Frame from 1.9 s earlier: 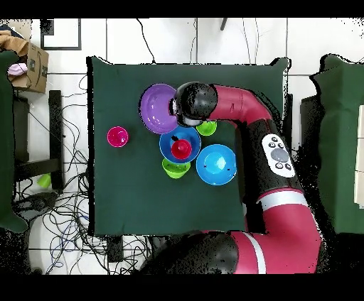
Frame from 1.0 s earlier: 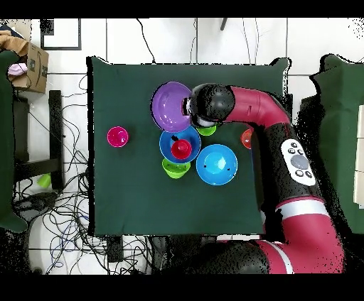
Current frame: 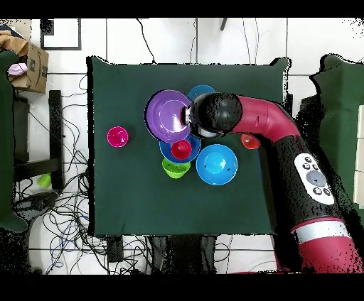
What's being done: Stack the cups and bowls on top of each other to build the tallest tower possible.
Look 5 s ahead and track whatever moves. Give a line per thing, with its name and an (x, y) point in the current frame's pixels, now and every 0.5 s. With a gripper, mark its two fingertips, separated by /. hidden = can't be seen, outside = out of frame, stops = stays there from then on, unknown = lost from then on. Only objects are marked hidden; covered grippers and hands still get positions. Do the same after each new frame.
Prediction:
purple bowl: (170, 116) (171, 115) (176, 117) (170, 123) (167, 126) (169, 129) (166, 133) (160, 137) (157, 142) (158, 141) (163, 141)
gripper: (192, 116)/(192, 116) (193, 116)/(193, 116) (199, 119)/(199, 119) (193, 124)/(193, 124) (188, 128)/(188, 128) (190, 131)/(190, 131) (188, 135)/(188, 135) (182, 140)/(182, 140) (178, 144)/(178, 144) (179, 144)/(179, 144) (185, 142)/(185, 142)

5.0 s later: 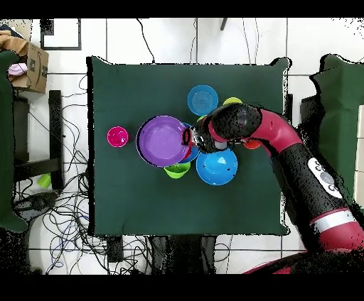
purple bowl: (163, 141) (167, 135) (172, 131) (177, 129) (179, 128) (182, 127) (187, 137) (190, 151) (184, 157) (180, 159) (177, 160)
gripper: (185, 142)/(185, 142) (189, 136)/(189, 136) (193, 132)/(193, 132) (198, 129)/(198, 129) (200, 129)/(200, 129) (202, 127)/(202, 127) (210, 136)/(210, 136) (212, 153)/(212, 153) (204, 156)/(204, 156) (200, 157)/(200, 157) (198, 157)/(198, 157)

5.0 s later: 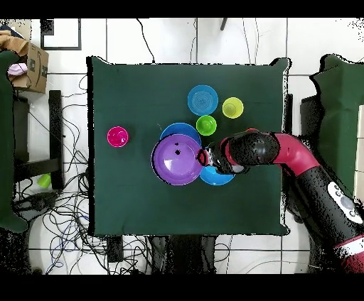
purple bowl: (177, 160) (176, 160) (174, 161) (175, 158) (176, 154) (176, 153) (177, 152) (182, 146) (184, 144) stops
gripper: (198, 157)/(198, 157) (195, 158)/(195, 158) (194, 159)/(194, 159) (194, 157)/(194, 157) (197, 152)/(197, 152) (197, 151)/(197, 151) (198, 150)/(198, 150) (202, 145)/(202, 145) (203, 143)/(203, 143) (204, 142)/(204, 142) (204, 140)/(204, 140)

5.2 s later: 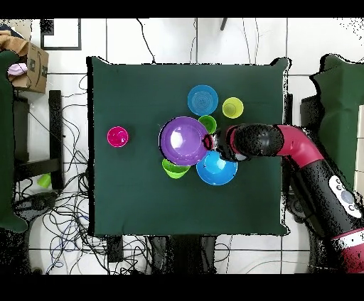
purple bowl: (184, 141) (183, 141) (179, 149) (176, 152) (176, 153) (176, 153) (177, 152) (179, 149) stops
gripper: (204, 140)/(204, 140) (202, 141)/(202, 141) (198, 146)/(198, 146) (196, 150)/(196, 150) (195, 150)/(195, 150) (195, 150)/(195, 150) (196, 149)/(196, 149) (199, 146)/(199, 146) stops

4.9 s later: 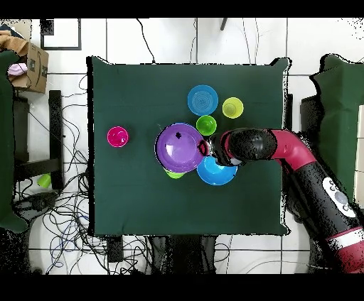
gripper: (200, 146)/(200, 146) (195, 147)/(204, 145) (195, 147)/(205, 146) (198, 146)/(208, 144) (206, 141)/(216, 140) (205, 135)/(216, 134) (211, 116)/(222, 115) (222, 104)/(234, 103) (228, 103)/(240, 102) (233, 108)/(245, 106) (237, 115)/(249, 113)

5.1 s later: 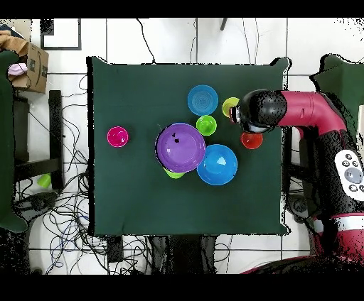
gripper: (237, 115)/(249, 113) (242, 119)/(254, 117) (244, 123)/(255, 122) (241, 124)/(252, 123) (237, 129)/(248, 127) (233, 132)/(244, 131) (230, 131)/(241, 129) (231, 131)/(241, 130) (232, 131)/(243, 130) stops

